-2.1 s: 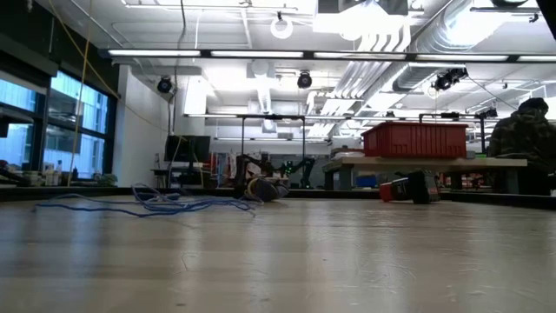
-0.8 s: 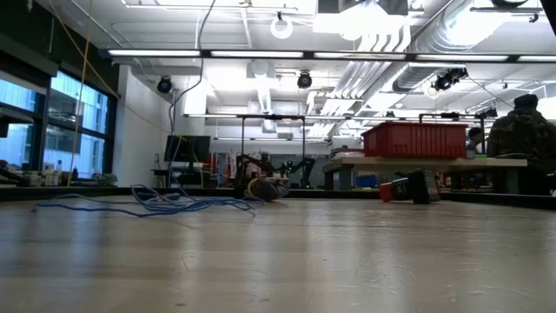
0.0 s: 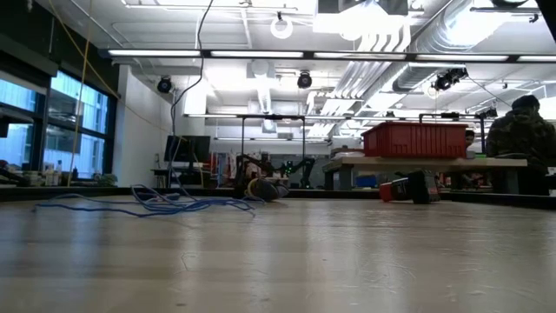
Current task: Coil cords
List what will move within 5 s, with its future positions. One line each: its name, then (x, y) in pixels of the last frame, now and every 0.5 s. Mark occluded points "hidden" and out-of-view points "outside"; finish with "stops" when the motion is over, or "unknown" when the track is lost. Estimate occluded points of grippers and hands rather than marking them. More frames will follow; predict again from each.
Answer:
blue cord: (170, 197) (171, 197) (176, 192) (179, 189) (181, 188) (183, 188) stops

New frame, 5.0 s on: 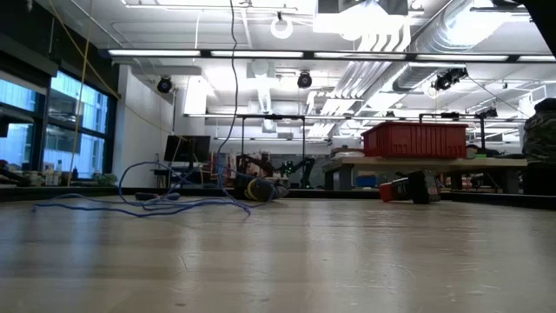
blue cord: (186, 188) (186, 190) (186, 190) (185, 190) (183, 188) (178, 182) (174, 177) stops

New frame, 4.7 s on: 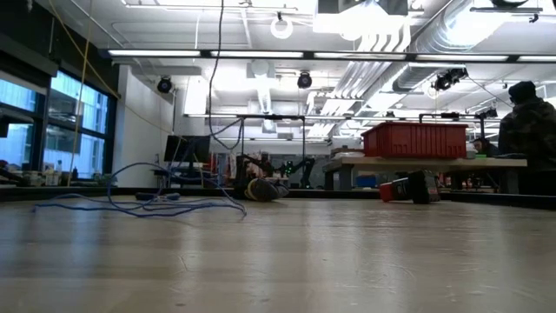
blue cord: (177, 178) (173, 178) (169, 178) (172, 181) (177, 184) (180, 185) (180, 188) (185, 189) (184, 193) stops

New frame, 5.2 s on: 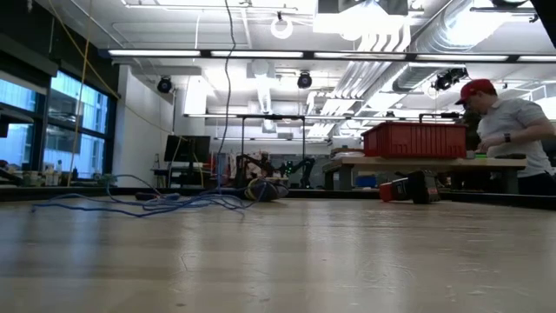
blue cord: (182, 195) (182, 194) (181, 193) (176, 187) (170, 179) (169, 178) (169, 177) (169, 177) stops

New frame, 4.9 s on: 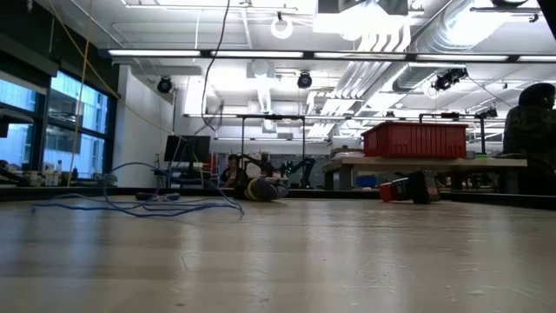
blue cord: (173, 177) (174, 177) (175, 177) (175, 177) (189, 179) (202, 183) (202, 190) (193, 184) (198, 182) stops

